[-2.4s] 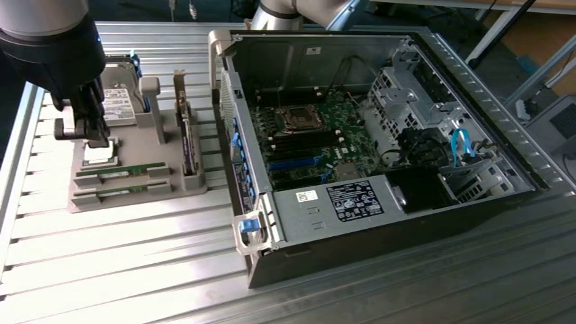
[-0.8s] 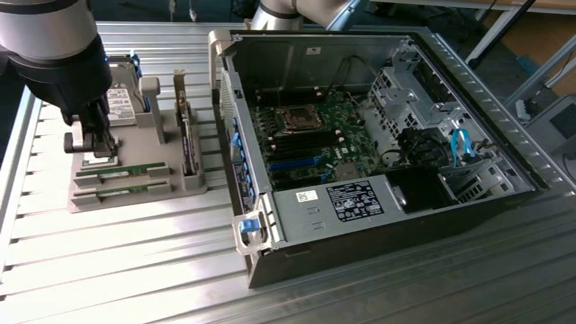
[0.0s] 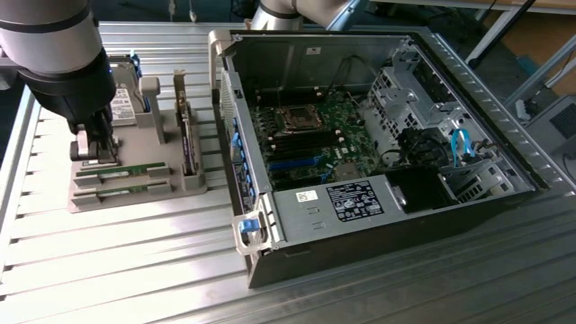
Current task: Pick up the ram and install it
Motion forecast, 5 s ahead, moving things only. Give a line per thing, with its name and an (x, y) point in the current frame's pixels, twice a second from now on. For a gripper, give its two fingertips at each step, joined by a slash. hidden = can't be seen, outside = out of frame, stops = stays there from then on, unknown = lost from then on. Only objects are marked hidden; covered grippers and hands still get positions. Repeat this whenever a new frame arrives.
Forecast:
gripper: (89, 163)/(88, 171) (91, 166)/(90, 174) (94, 170)/(93, 178) (95, 172)/(94, 180) (96, 174)/(96, 182) (97, 176)/(97, 184) (97, 176)/(97, 184) (97, 179)/(97, 187) (97, 182)/(96, 190) stops

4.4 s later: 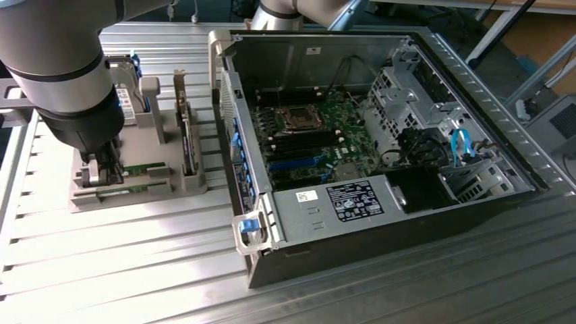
gripper: (97, 184)/(96, 192) (97, 184)/(97, 193) (99, 187)/(98, 195) (100, 189)/(99, 197) (100, 190)/(100, 198) (100, 190)/(100, 198) (105, 190)/(104, 198) (109, 189)/(109, 197) (113, 188)/(113, 196) stops

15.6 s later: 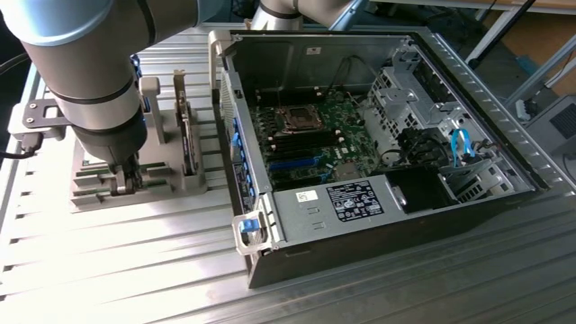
green RAM stick: (121, 189) (120, 187) (119, 186) (118, 185) (116, 182) (113, 177) (110, 173) (108, 168) (105, 162) (102, 157) (99, 151)
gripper: (116, 194)/(116, 196) (115, 193)/(115, 194) (114, 192)/(114, 193) (113, 190)/(113, 191) (112, 187)/(112, 188) (110, 184)/(110, 185) (106, 177)/(106, 178) (103, 171)/(103, 173) (101, 167)/(101, 168) (99, 162)/(99, 163) (95, 156)/(95, 157)

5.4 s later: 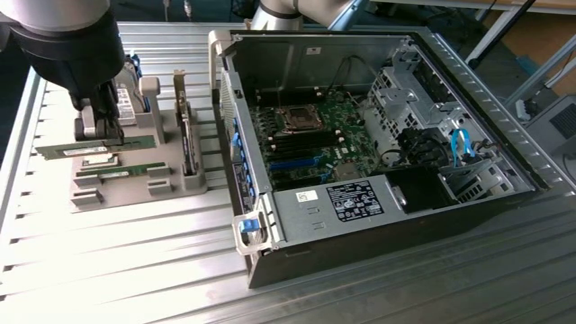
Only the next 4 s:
green RAM stick: (96, 147) (93, 141) (90, 136) (87, 131) (84, 126) (81, 121) (79, 117) stops
gripper: (93, 151)/(93, 153) (90, 145)/(90, 147) (86, 139)/(86, 140) (84, 134)/(84, 136) (81, 129)/(81, 130) (78, 124)/(78, 125) (76, 120)/(76, 122) stops

